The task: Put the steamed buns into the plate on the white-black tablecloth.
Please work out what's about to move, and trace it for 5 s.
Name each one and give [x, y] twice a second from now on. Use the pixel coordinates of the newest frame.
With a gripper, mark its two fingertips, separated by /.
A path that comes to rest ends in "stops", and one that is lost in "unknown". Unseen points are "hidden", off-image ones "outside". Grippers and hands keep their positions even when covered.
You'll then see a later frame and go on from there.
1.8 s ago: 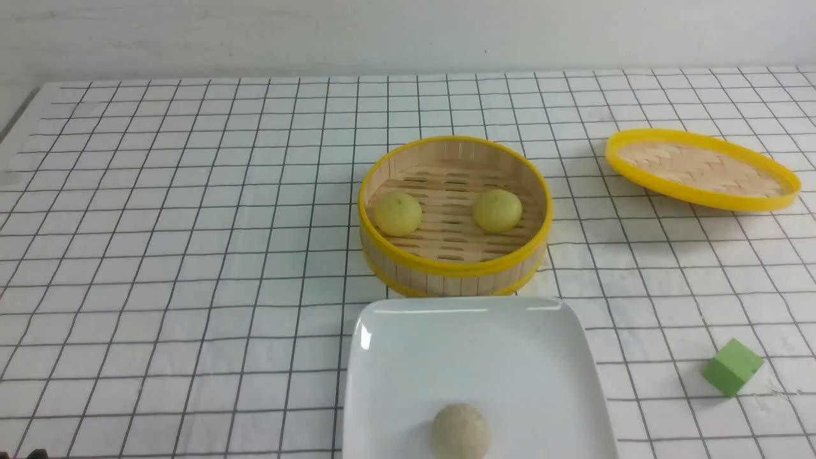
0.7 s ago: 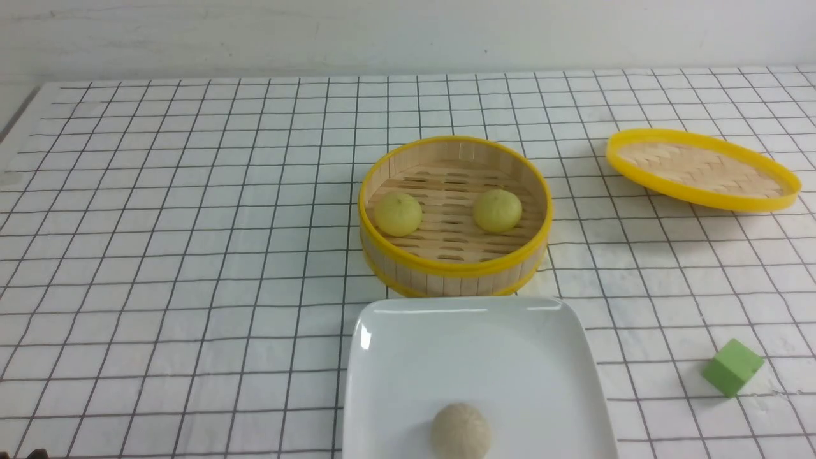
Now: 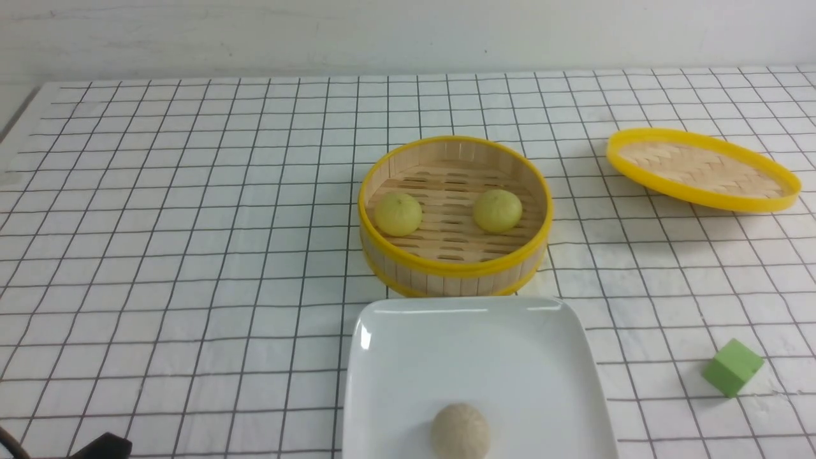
yellow steamed bun: [497, 210] [497, 210] [497, 210] [497, 210] [527, 190] [535, 326] [543, 375] [549, 372] stops
yellow steamed bun: [398, 214] [398, 214] [398, 214] [398, 214] [398, 214] [398, 214] [398, 214] [398, 214] [398, 214] [398, 214] [369, 167]
robot's left gripper: outside/[114, 447] [80, 428]/[81, 428] outside outside outside/[137, 457] [102, 454]/[137, 439] [107, 445]/[134, 434] [284, 272]/[284, 272] [371, 173]/[406, 174] [392, 207]/[408, 208] [320, 98]/[323, 98]
robot's right gripper: outside outside [596, 286]/[609, 286] [490, 193]/[518, 186] [518, 174]/[520, 174] [531, 356]/[536, 355] [609, 302]/[650, 290] outside outside stops

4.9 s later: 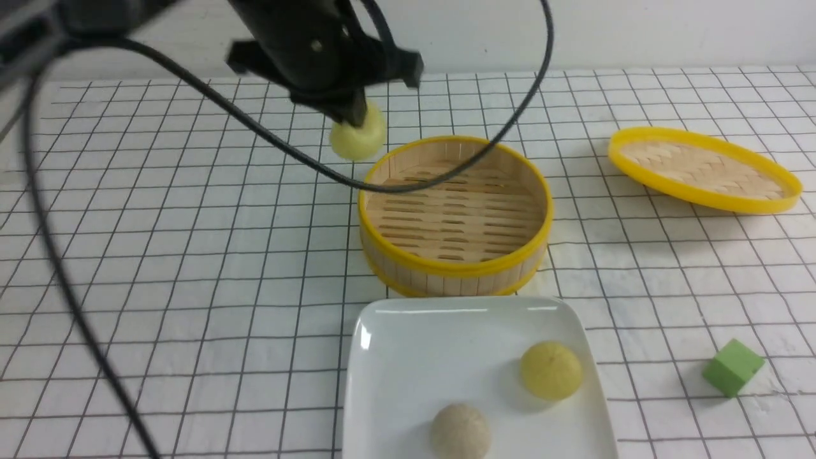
yellow steamed bun: [358, 131] [409, 308] [430, 377] stops
robot's left gripper: [352, 115]/[355, 115] [379, 317]/[386, 318] [409, 350]/[454, 359] [421, 318]/[457, 325] [436, 317]/[436, 317] [433, 306]/[433, 306] [297, 242]/[297, 242] [190, 328]/[192, 329] [174, 376]/[176, 377] [34, 432]/[40, 432] outside

